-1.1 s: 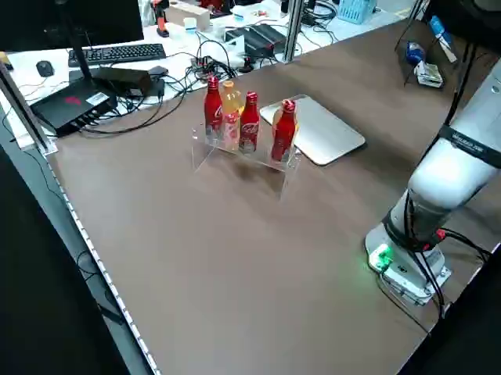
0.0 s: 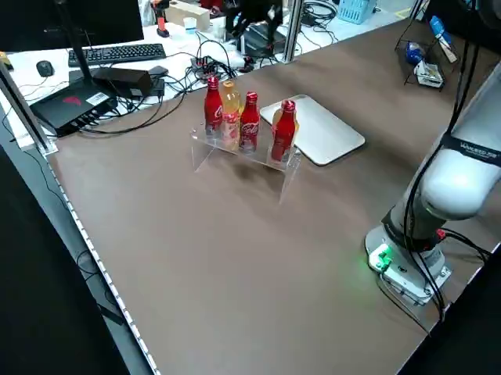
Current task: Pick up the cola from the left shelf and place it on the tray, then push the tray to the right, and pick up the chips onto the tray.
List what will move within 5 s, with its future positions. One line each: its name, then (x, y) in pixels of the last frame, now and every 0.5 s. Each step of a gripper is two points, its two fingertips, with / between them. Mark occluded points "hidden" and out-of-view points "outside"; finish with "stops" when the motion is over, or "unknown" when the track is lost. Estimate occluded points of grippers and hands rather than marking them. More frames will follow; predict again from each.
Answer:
red cola bottle: (249, 123) (249, 123) (249, 123) (250, 112) (255, 81) (270, 78) (290, 85) (309, 92) (311, 101) (312, 106) (312, 106)
left gripper: (234, 38)/(270, 41) (238, 61)/(265, 62) (241, 84)/(259, 82) (245, 86)/(257, 83) (251, 46)/(263, 47) (268, 46)/(278, 46) (287, 60)/(297, 58) (306, 74)/(314, 69) (305, 81)/(316, 77) (293, 88)/(309, 82) (278, 100)/(295, 93)

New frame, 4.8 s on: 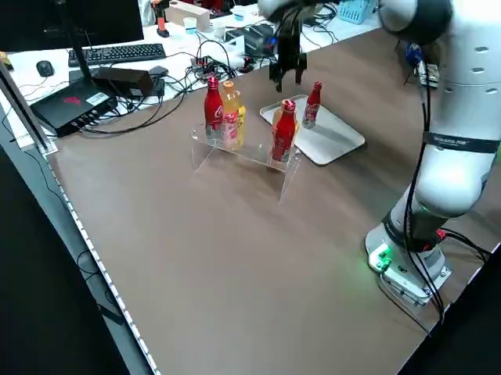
red cola bottle: (312, 106) (312, 106) (312, 106) (319, 104) (325, 103) (342, 99) (377, 90) (380, 90) (382, 89) stops
white rectangular tray: (312, 130) (312, 130) (312, 130) (318, 128) (325, 126) (340, 121) (375, 112) (377, 111) (379, 111) stops
teal chips bag: hidden hidden (479, 4) (479, 4) (479, 4) (460, 18) (402, 59) (395, 71) (389, 83) (384, 93) (384, 93)
left gripper: (279, 91)/(298, 84) (276, 112)/(290, 107) (274, 134)/(281, 130) (283, 133)/(290, 130) (292, 132)/(299, 129) (311, 128)/(317, 125) (349, 118)/(355, 115) (330, 103)/(339, 98) (310, 88)/(324, 81) (292, 69)/(311, 61) (282, 34)/(305, 29)
right gripper: outside outside outside outside outside outside (399, 56)/(406, 55) (394, 64)/(402, 61) (389, 72)/(397, 68) (386, 75)/(394, 70) (390, 59)/(399, 53)

